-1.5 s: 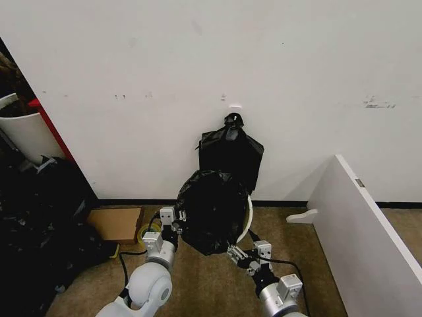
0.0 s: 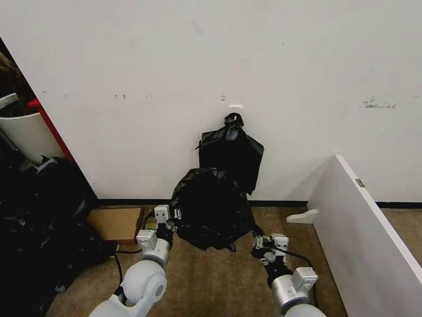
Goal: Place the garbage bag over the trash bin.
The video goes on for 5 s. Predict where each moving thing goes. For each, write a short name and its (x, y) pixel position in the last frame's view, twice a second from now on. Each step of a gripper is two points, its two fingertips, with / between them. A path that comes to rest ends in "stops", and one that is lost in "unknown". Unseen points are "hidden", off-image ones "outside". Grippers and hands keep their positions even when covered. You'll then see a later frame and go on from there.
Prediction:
black garbage bag: (212, 210) (214, 212) (216, 213) (216, 214) (217, 213) (217, 205) (222, 210) (227, 216) (228, 217) (229, 215) (227, 219)
pale green trash bin: (214, 211) (215, 213) (216, 215) (217, 215) (218, 214) (217, 209) (225, 215) (230, 220) stops
robot's left gripper: (178, 198)/(179, 198) (182, 198)/(182, 198) (185, 201)/(186, 201) (182, 200)/(182, 200) (186, 200)/(186, 200) (185, 202)/(185, 202) (195, 217)/(195, 217) (198, 220)/(198, 220) stops
robot's right gripper: (254, 224)/(254, 224) (267, 225)/(267, 225) (267, 228)/(267, 228) (260, 234)/(260, 234) (263, 232)/(263, 232) (270, 234)/(259, 235) (271, 244)/(261, 251) (259, 244)/(248, 252) (249, 247)/(244, 251) (247, 249)/(247, 249) (256, 252)/(256, 252)

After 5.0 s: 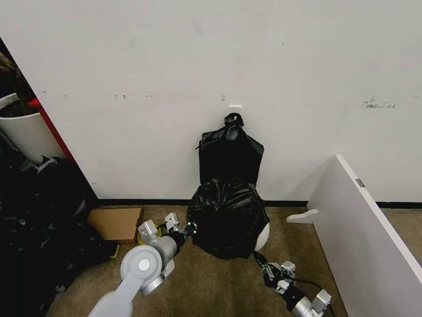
black garbage bag: (227, 219) (224, 216) (220, 213) (227, 219) (241, 230) (243, 233) (233, 228) (226, 234) (218, 222) stops
pale green trash bin: (231, 221) (226, 218) (222, 215) (228, 220) (240, 230) (243, 233) (233, 228) (226, 234) (217, 228) stops
robot's left gripper: (199, 220)/(199, 220) (190, 213)/(190, 213) (182, 200)/(183, 200) (206, 210)/(206, 210) (210, 213)/(211, 213) (212, 215)/(212, 215) (205, 216)/(205, 216) (197, 233)/(197, 233) (190, 226)/(194, 224) (189, 226)/(203, 218) (172, 206)/(197, 205)
robot's right gripper: (256, 252)/(256, 252) (284, 244)/(279, 245) (272, 220)/(262, 218) (239, 223)/(239, 223) (243, 223)/(243, 223) (259, 223)/(259, 223) (254, 220)/(254, 220) (273, 212)/(262, 209) (283, 219)/(259, 212) (284, 222)/(258, 214) (304, 213)/(277, 206)

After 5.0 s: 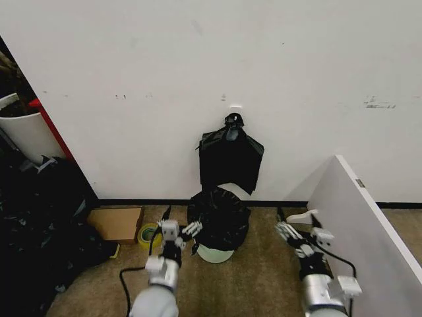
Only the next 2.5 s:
robot's left gripper: (172, 206)/(197, 205) (125, 225)/(159, 224) (118, 219)/(155, 219) stops
robot's right gripper: (304, 213)/(277, 206) (332, 224)/(302, 218) (335, 222)/(301, 220) stops

